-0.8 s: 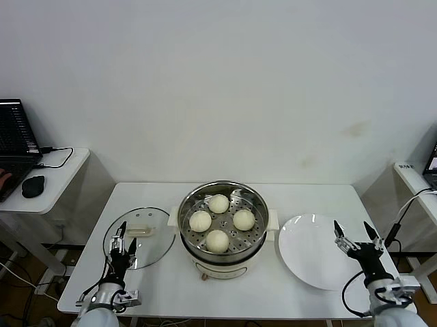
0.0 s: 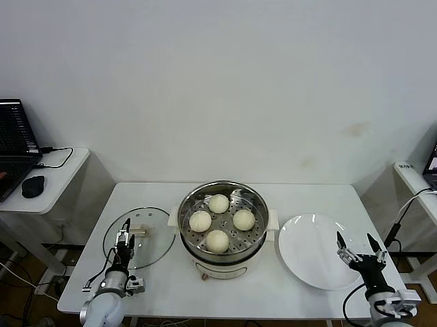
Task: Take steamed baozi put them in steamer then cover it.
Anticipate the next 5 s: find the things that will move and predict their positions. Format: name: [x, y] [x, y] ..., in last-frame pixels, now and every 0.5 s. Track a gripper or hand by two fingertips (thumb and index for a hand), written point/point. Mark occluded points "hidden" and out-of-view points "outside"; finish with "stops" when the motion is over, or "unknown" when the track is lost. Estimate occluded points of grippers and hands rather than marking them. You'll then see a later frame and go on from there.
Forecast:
glass lid with cream handle: [139, 238] [139, 238] [139, 238] [139, 238] [139, 237] [135, 237] [129, 237] [117, 234] [125, 217] [161, 206] [202, 202]
human hand: [0, 178]/[5, 173] outside outside outside outside [0, 174]/[7, 165] [4, 176]/[16, 166] [14, 185]/[25, 171] [14, 185]/[26, 172] [10, 184]/[21, 172] [2, 179]/[7, 169]
robot's left gripper: [131, 219]/[136, 235] [130, 214]/[134, 230] [130, 210]/[134, 226] [129, 206]/[135, 222] [132, 216]/[134, 223] [130, 220]/[130, 221] [125, 216]/[126, 218] [111, 214]/[112, 215] [107, 191]/[108, 193] [149, 181]/[150, 182] [193, 177]/[193, 178]
robot's right gripper: [371, 236]/[343, 232] [375, 236]/[346, 232] [376, 238]/[348, 234] [377, 240]/[348, 236] [375, 241]/[346, 237] [372, 241]/[343, 238] [368, 235]/[340, 232] [364, 234]/[336, 231] [361, 233]/[334, 229] [361, 237]/[334, 232] [362, 237]/[335, 232]

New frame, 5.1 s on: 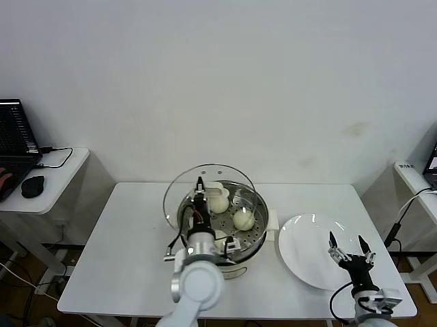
glass lid with cream handle: [210, 201] [227, 206] [225, 212] [224, 214] stops
robot's left gripper: [199, 176]/[200, 178] [221, 182]/[222, 184] [222, 188]/[222, 189] [220, 190]/[221, 192] [219, 192]/[219, 194] [219, 192]/[220, 196] [221, 188]/[223, 204] [213, 188]/[219, 209] [165, 186]/[189, 204] [135, 227]/[165, 238] [134, 260]/[163, 267]
robot's right gripper: [362, 237]/[335, 232] [362, 239]/[335, 233] [362, 239]/[335, 233] [361, 239]/[334, 234] [359, 239]/[333, 234] [359, 240]/[332, 235] [359, 240]/[333, 235] [357, 241]/[331, 236] [346, 244]/[319, 242] [337, 248]/[310, 249] [337, 251]/[309, 252]

